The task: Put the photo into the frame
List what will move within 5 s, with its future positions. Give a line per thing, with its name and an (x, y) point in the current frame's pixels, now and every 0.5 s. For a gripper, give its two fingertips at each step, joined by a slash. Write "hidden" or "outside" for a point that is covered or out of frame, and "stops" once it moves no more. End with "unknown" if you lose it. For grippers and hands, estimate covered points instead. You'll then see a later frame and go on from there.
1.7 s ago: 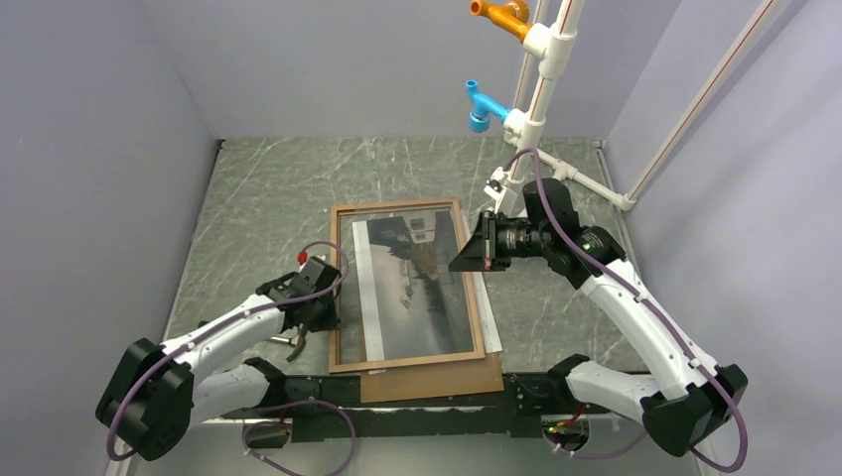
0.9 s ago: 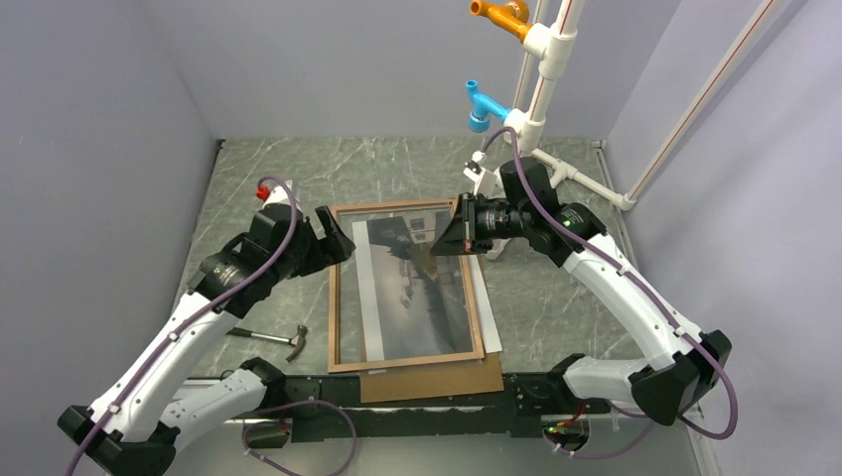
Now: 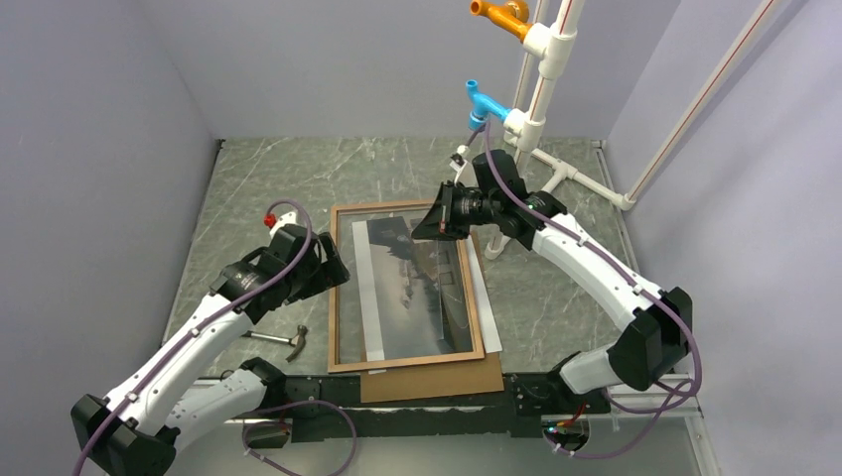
robot's left gripper: (310, 287)/(347, 272) (308, 296)/(344, 282) (309, 310)/(340, 298) (321, 315)/(338, 308) (318, 315)/(326, 311) (308, 317)/(332, 305) (293, 306)/(322, 288) (282, 313)/(312, 294) stops
robot's right gripper: (413, 234)/(413, 234) (408, 236)/(408, 236) (413, 233)/(414, 233) (412, 232)/(412, 232) (410, 232)/(411, 232) (409, 232)/(410, 232) (405, 229)/(405, 229) (398, 227)/(399, 227) (395, 230)/(396, 230) stops

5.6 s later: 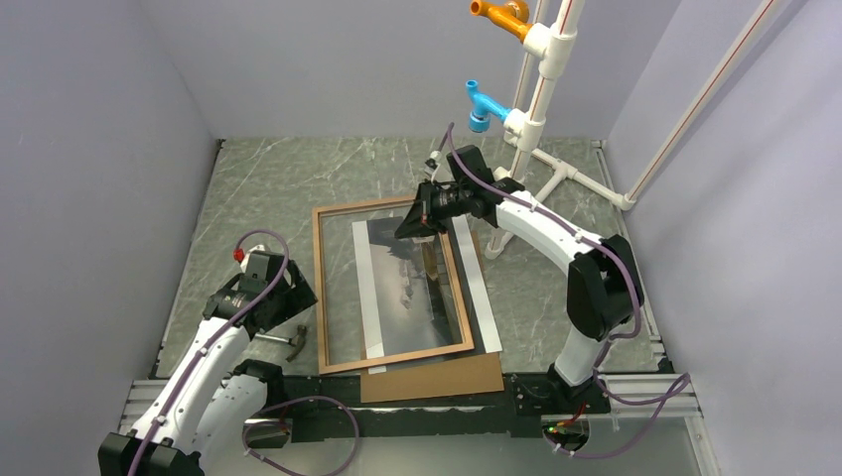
robot's left gripper: (280, 319)/(312, 300) (280, 319)/(312, 300) (280, 319)/(312, 300) (280, 318)/(312, 300) (281, 318)/(313, 300) (284, 318)/(315, 300) (286, 317)/(314, 301) (287, 317)/(313, 302) (292, 321)/(312, 310) (302, 314)/(314, 307) (306, 311)/(313, 307)

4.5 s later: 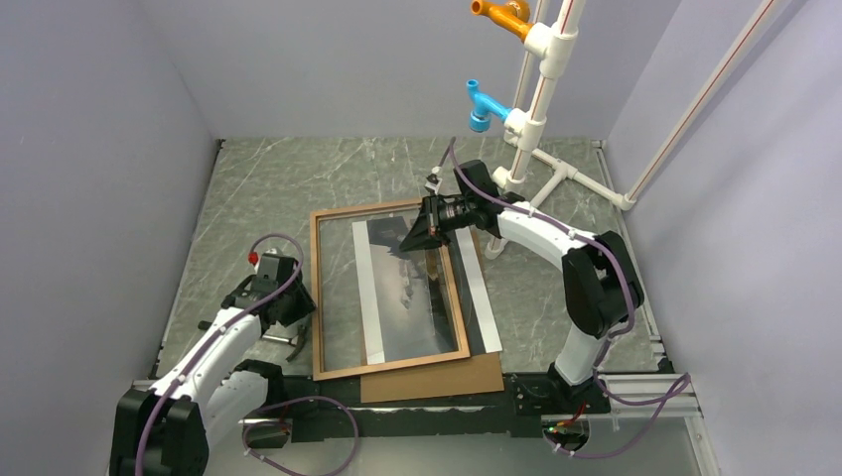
robot's right gripper: (400, 248)/(400, 248) (399, 250)/(399, 250) (405, 253)/(405, 253) (407, 256)/(408, 256) (403, 261)/(412, 265) (396, 262)/(419, 267) (396, 266)/(425, 267) (401, 267)/(433, 264) (404, 266)/(438, 260) (405, 269)/(439, 261) (407, 275)/(441, 265)

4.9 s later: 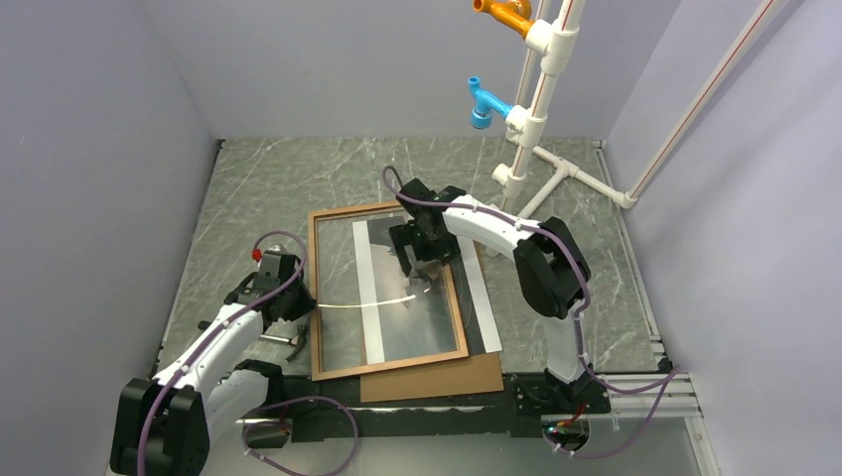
wooden picture frame: (382, 285) (382, 285) (382, 285) (382, 285) (382, 285) (379, 280) (380, 265) (375, 252) (363, 241) (339, 232) (313, 233)
clear glazing sheet: (382, 285) (382, 285) (382, 285) (382, 285) (382, 285) (379, 280) (380, 265) (375, 252) (363, 241) (339, 232) (313, 233)
robot's left gripper: (309, 308)/(315, 305) (309, 308)/(315, 305) (309, 308)/(315, 305) (308, 315)/(319, 309) (311, 315)/(321, 310) (305, 313)/(327, 301) (290, 287)/(323, 271) stops
robot's right gripper: (407, 275)/(441, 265) (407, 275)/(441, 262) (410, 273)/(445, 260) (426, 280)/(461, 270) (447, 293)/(455, 291) (448, 286)/(450, 286) (449, 276)/(451, 276) (443, 262)/(445, 262) (432, 245)/(434, 245) (405, 237)/(407, 237) (377, 243)/(379, 243)

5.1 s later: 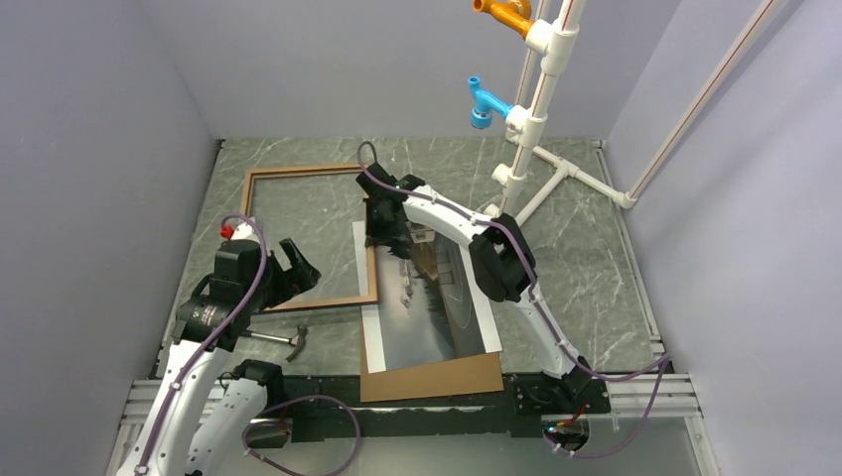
robot's left gripper: (283, 289)/(318, 273) (283, 290)/(317, 273) (283, 290)/(317, 274) (301, 294)/(332, 278) (334, 300)/(364, 286) (372, 293)/(406, 286) (382, 301)/(415, 297) stops
robot's right gripper: (369, 246)/(372, 246) (356, 252)/(358, 252) (338, 248)/(369, 251) (373, 261)/(408, 260) (427, 283)/(464, 278) (482, 298)/(518, 303) (478, 318)/(500, 325) (478, 311)/(491, 315) (469, 309)/(487, 316) (465, 297)/(481, 302) (477, 307)/(477, 307)

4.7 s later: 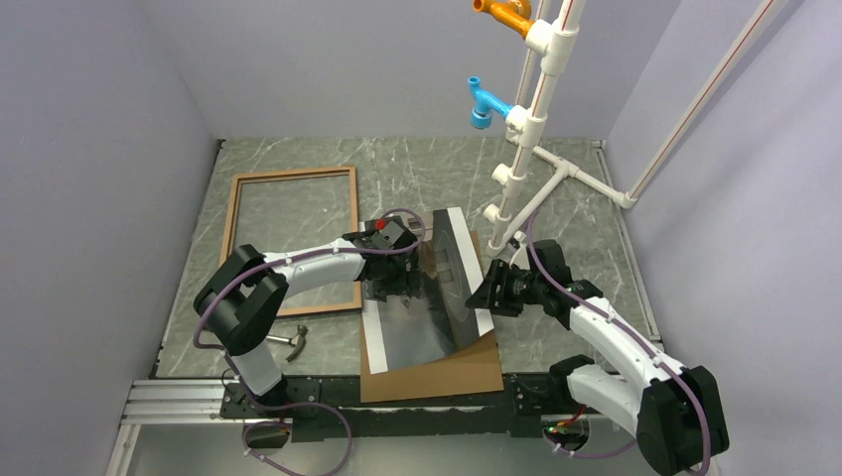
photo print with white back: (424, 284) (436, 271) (459, 252) (468, 243) (448, 250) (428, 253) (429, 261) (430, 264) (429, 265) (428, 266) (434, 261)
robot's left gripper: (387, 299)/(419, 296) (387, 295)/(422, 291) (393, 267)/(427, 263) (390, 259)/(422, 253) (387, 257)/(415, 248) (397, 265)/(421, 253) (400, 263)/(408, 258) (391, 277)/(411, 266) (375, 299)/(400, 288) (380, 300)/(404, 289) (389, 292)/(411, 281)
robot's right gripper: (467, 303)/(480, 307) (481, 295)/(481, 295) (498, 268)/(499, 268) (477, 254)/(477, 254) (442, 278)/(442, 278) (423, 287)/(423, 287) (403, 294)/(419, 286) (406, 298)/(434, 286) (453, 313)/(480, 311) (481, 312)/(507, 318) (473, 309)/(497, 316)

